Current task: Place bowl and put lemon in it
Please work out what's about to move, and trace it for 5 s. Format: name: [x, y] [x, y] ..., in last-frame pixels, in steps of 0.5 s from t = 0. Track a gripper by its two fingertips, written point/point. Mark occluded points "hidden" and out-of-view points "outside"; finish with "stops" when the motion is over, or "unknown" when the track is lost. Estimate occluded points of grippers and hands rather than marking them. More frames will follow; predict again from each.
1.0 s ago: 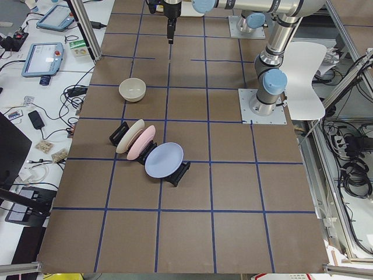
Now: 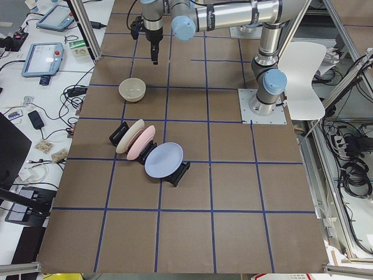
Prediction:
cream bowl: [132, 90] [132, 90] [132, 90] [134, 86] [140, 73] [150, 60] [163, 48] [166, 52] stops
yellow lemon: hidden hidden [164, 3] [164, 3] [164, 3] [164, 3] hidden hidden hidden hidden [166, 26]
left gripper: [156, 65]/[155, 61] [142, 86]/[142, 82] [130, 106]/[130, 101] [132, 101]/[132, 98] [138, 86]/[138, 83] [148, 71]/[148, 69] [163, 58]/[163, 56] [166, 62]/[166, 59] [166, 57]/[166, 54] [166, 51]/[166, 48] [166, 46]/[166, 43]
right gripper: outside outside outside outside outside [163, 4]/[164, 1] outside outside outside outside [165, 29]/[166, 24]

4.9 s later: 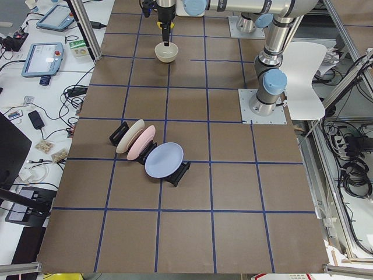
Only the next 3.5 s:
yellow lemon: [166, 24] [166, 34] [166, 43] [167, 52] stops
right gripper: [165, 27]/[166, 23] [164, 36]/[166, 31] [163, 44]/[165, 39] [163, 52]/[164, 47] [165, 43]/[166, 38] [167, 35]/[167, 30] stops

